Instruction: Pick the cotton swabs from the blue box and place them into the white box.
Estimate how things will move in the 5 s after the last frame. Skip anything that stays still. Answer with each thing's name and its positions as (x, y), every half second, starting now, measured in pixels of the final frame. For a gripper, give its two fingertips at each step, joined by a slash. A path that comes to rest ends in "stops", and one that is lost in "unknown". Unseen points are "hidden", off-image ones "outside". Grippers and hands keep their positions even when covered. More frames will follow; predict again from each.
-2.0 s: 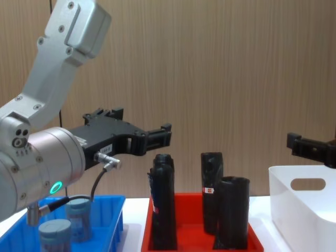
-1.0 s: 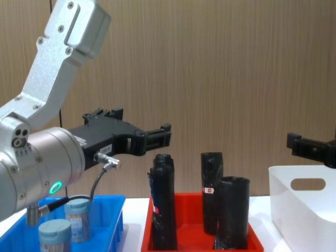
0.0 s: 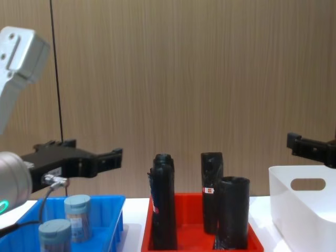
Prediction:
cotton swab jar with blue lid: (56, 244) (56, 244) (56, 244) (56, 244) (56, 244) (56, 244) (56, 244) (58, 243) (67, 219) (80, 197) (103, 180)
left gripper: (118, 157)/(70, 145) (91, 178)/(44, 171) (78, 201)/(32, 196) (70, 214)/(25, 213) (74, 218)/(30, 217) (78, 223)/(36, 221) (78, 228)/(38, 225) (75, 230)/(49, 227) (83, 205)/(56, 203) (94, 182)/(66, 179) (115, 165)/(89, 160)

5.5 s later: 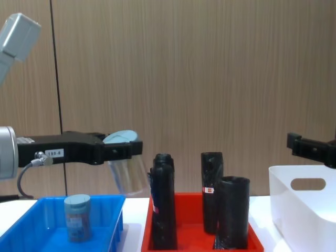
cotton swab jar with blue lid: (126, 163) (147, 165) (149, 165) (146, 165) stops
left gripper: (137, 148)/(111, 141) (154, 150)/(128, 141) (156, 150)/(130, 141) (153, 150)/(127, 141) stops
right gripper: (292, 141)/(335, 132) (292, 141)/(335, 132) (291, 141)/(335, 132) (285, 142)/(331, 132) (264, 150)/(307, 135) (233, 165)/(270, 144) (203, 178)/(238, 154) (185, 182)/(219, 158) (167, 187)/(201, 162) (153, 192)/(187, 165) (144, 193)/(176, 168)

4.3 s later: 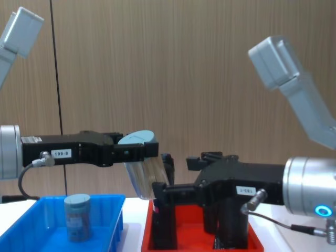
cotton swab jar with blue lid: (145, 164) (145, 164) (145, 164) (144, 163) (146, 162) (148, 161) (195, 133) (242, 106) (296, 98) (323, 117) hidden
right gripper: (158, 190)/(192, 164) (145, 194)/(180, 167) (141, 193)/(170, 169) (136, 192)/(159, 172) (136, 191)/(158, 171) (138, 190)/(160, 170) (184, 161)/(207, 144) (230, 131)/(254, 119) (282, 121)/(308, 110) (311, 139)/(333, 128) (317, 159)/(335, 148)

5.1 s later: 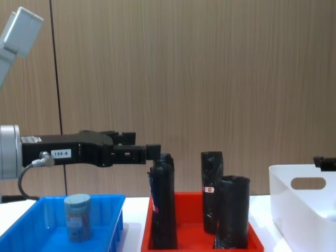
left gripper: (154, 152)/(130, 139) (158, 154)/(131, 140) (165, 156)/(133, 140) (170, 154)/(132, 136) (170, 147)/(128, 128) (168, 137)/(121, 118) (167, 133)/(119, 114) stops
right gripper: (318, 162)/(335, 152) (314, 163)/(335, 153) (305, 160)/(335, 150) (297, 154)/(335, 143) (292, 144)/(335, 135) (292, 141)/(335, 132) (291, 142)/(335, 133) (289, 144)/(335, 135) (274, 162)/(317, 151) (254, 181)/(293, 167) (236, 193)/(274, 178)

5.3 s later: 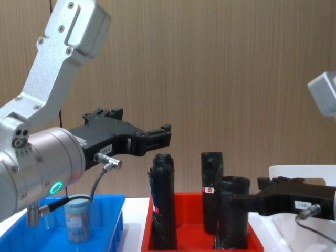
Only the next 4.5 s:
black trash bag roll: (233, 215) (233, 215) (233, 215) (230, 205) (250, 190) (285, 174) (320, 158) hidden hidden hidden
right gripper: (226, 200)/(262, 184) (222, 198)/(254, 184) (219, 197)/(245, 185) (215, 178)/(241, 168) outside outside outside outside outside outside

